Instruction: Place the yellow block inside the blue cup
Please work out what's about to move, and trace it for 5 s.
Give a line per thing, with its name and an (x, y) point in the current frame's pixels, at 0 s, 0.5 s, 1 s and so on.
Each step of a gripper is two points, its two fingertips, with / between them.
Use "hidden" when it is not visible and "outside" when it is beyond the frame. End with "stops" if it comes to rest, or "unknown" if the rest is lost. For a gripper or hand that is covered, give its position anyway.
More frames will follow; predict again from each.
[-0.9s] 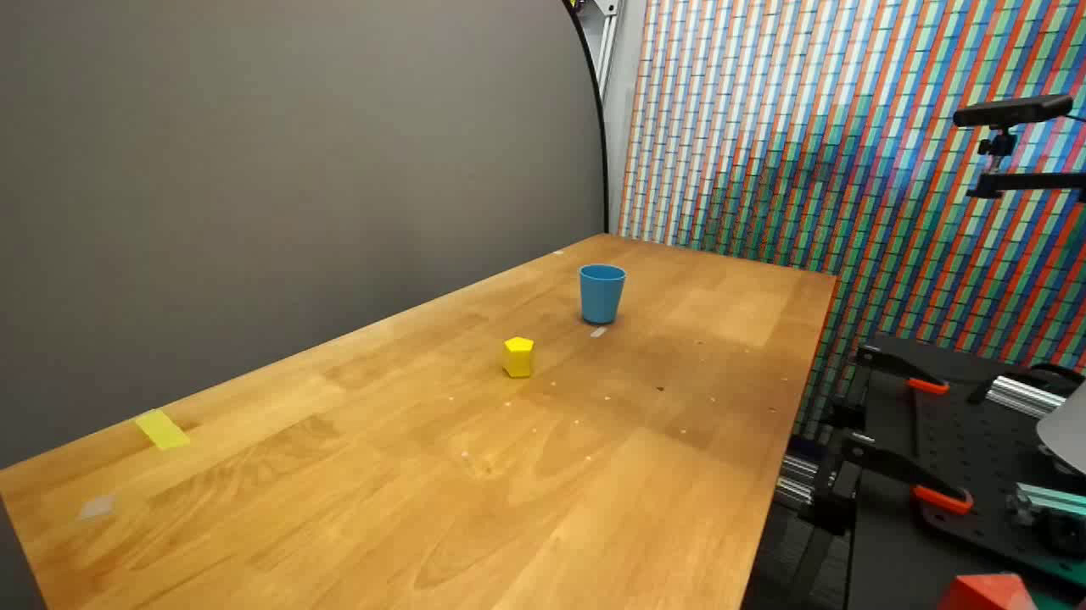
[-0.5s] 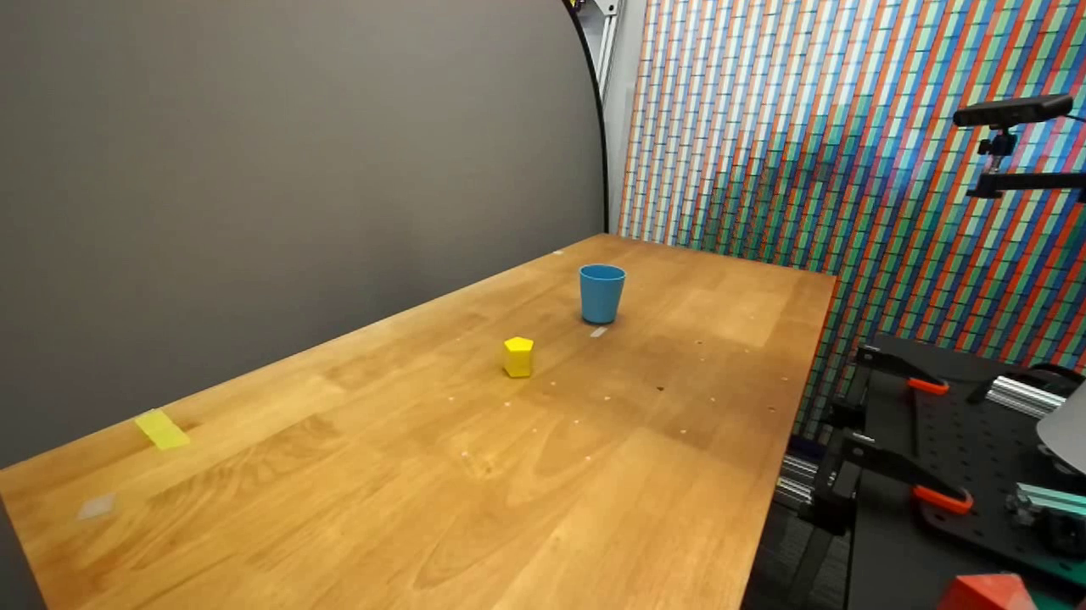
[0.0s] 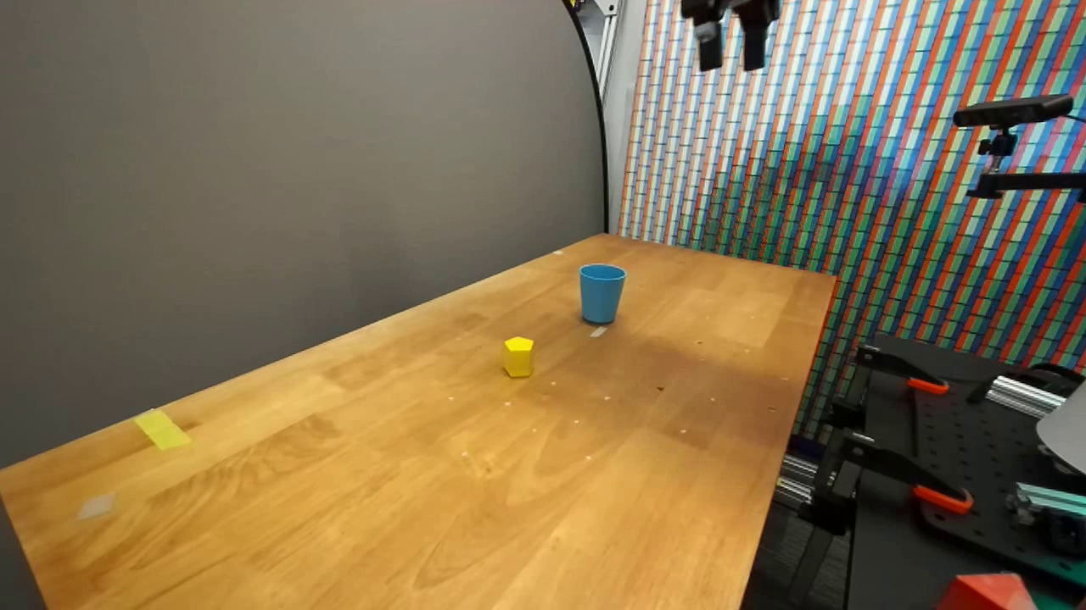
yellow block: (519, 356) (519, 356) (519, 356) (519, 356) (519, 356) (520, 309) (560, 197) (597, 221) (607, 241) (603, 260) hidden
gripper: (749, 73)/(709, 75) (626, 220)/(577, 229) (577, 294)/(528, 311) (554, 318)/(508, 339) (550, 350)/(515, 371) (534, 315)/(512, 324) (576, 205)/(552, 207) (620, 224)/(597, 227) (627, 264)/(604, 268) (621, 265)/(596, 270) (620, 217)/(569, 219)

